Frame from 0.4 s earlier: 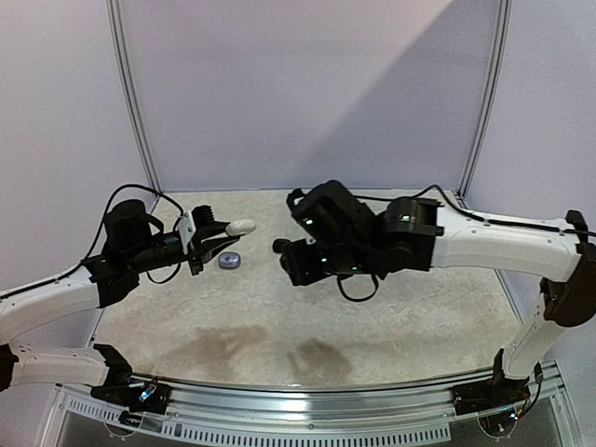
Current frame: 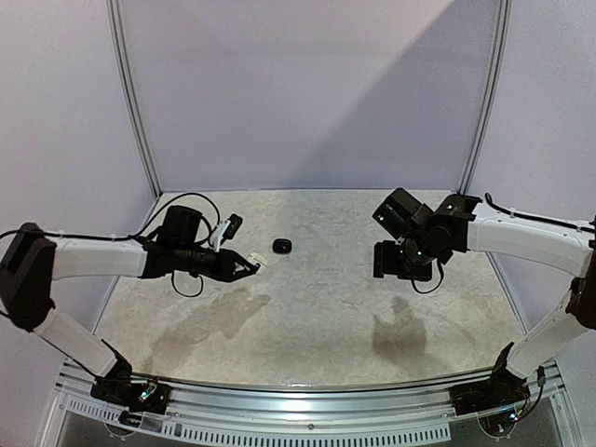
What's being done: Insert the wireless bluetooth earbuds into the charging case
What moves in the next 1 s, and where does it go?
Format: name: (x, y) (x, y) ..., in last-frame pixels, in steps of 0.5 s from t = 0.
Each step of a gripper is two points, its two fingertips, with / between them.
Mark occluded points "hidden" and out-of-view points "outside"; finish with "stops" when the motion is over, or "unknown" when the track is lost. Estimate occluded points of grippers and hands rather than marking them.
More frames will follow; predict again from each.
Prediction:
white earbud charging case: (257, 262) (264, 286) (264, 285)
robot's left gripper: (251, 269)/(255, 270) (259, 292)/(267, 288) (233, 277)/(259, 270)
robot's right gripper: (375, 269)/(405, 273) (378, 279)/(415, 283) (405, 243)/(439, 256)

